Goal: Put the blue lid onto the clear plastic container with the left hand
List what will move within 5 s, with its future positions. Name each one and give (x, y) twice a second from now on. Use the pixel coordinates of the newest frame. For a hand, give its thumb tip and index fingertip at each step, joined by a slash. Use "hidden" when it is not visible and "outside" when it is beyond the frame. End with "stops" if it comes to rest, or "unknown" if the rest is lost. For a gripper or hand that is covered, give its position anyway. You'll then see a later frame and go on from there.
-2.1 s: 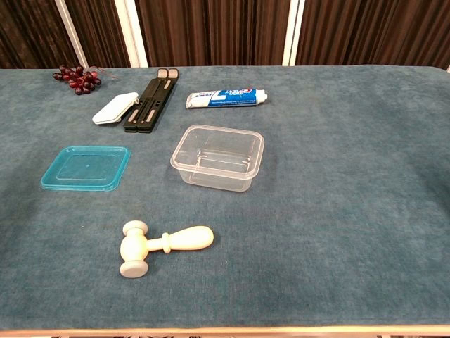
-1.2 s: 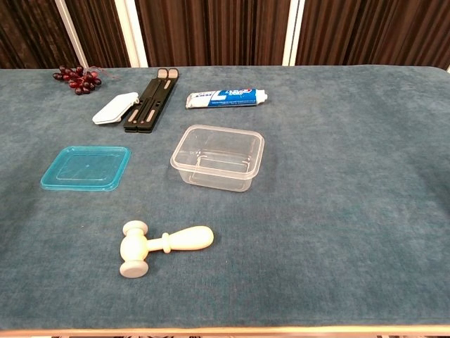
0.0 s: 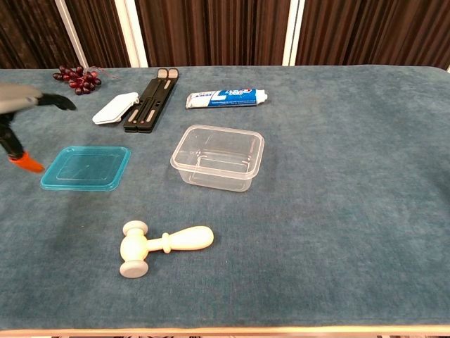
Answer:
blue plastic lid: (86, 168) (86, 168) (86, 168) (86, 168) (82, 164) (84, 148) (121, 120) (178, 114) (208, 130) (214, 140) (216, 143)
left robot hand: (42, 170)/(75, 108) (69, 193)/(101, 137) (79, 195)/(115, 139) (82, 195)/(117, 141) (79, 192)/(112, 140) (83, 175)/(113, 124) (119, 148)/(149, 97) (175, 143)/(207, 92) (204, 158)/(236, 108) (210, 168)/(243, 118) (212, 172)/(245, 122)

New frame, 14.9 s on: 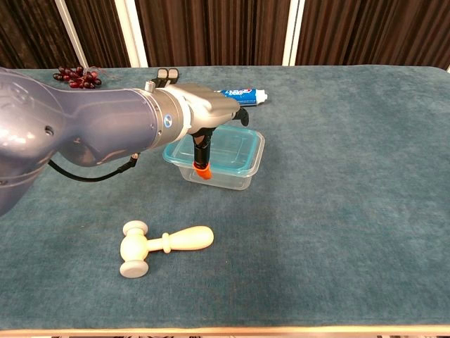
left robot hand: (208, 178)/(245, 125) (210, 179)/(247, 126) (212, 181)/(251, 128) (217, 184)/(262, 127) (240, 129)/(252, 118) (242, 113)/(242, 113) (239, 120)/(240, 121) (234, 133)/(236, 133) (236, 137)/(238, 137) (234, 139)/(236, 139) (231, 139)/(233, 139)

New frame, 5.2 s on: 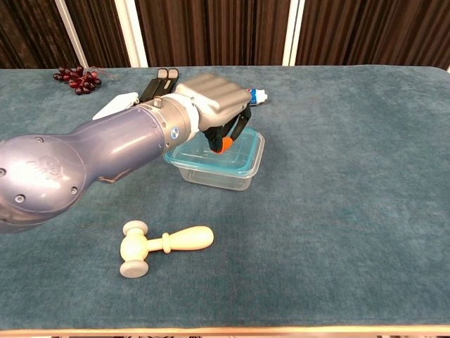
blue plastic lid: (212, 146) (214, 146) (218, 147) (221, 147) (220, 147) (216, 145) (216, 146) (219, 149) stops
left robot hand: (231, 139)/(232, 139) (232, 142)/(234, 142) (236, 143)/(237, 143) (239, 143)/(241, 143) (239, 142)/(240, 142) (235, 143)/(237, 143) (237, 143)/(238, 143) (238, 146)/(239, 146) (237, 147)/(238, 146) stops

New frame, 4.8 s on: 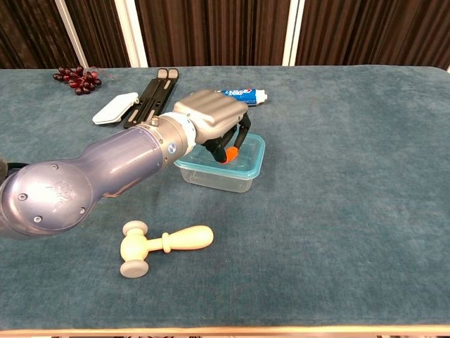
left robot hand: (236, 149)/(236, 148) (230, 140)/(231, 140) (217, 120)/(219, 119) (202, 111)/(204, 110) (203, 115)/(205, 115) (203, 123)/(205, 123) (204, 127)/(206, 127) (205, 129)/(207, 129) (204, 130)/(207, 132) (209, 118)/(217, 107) (214, 99)/(233, 69)

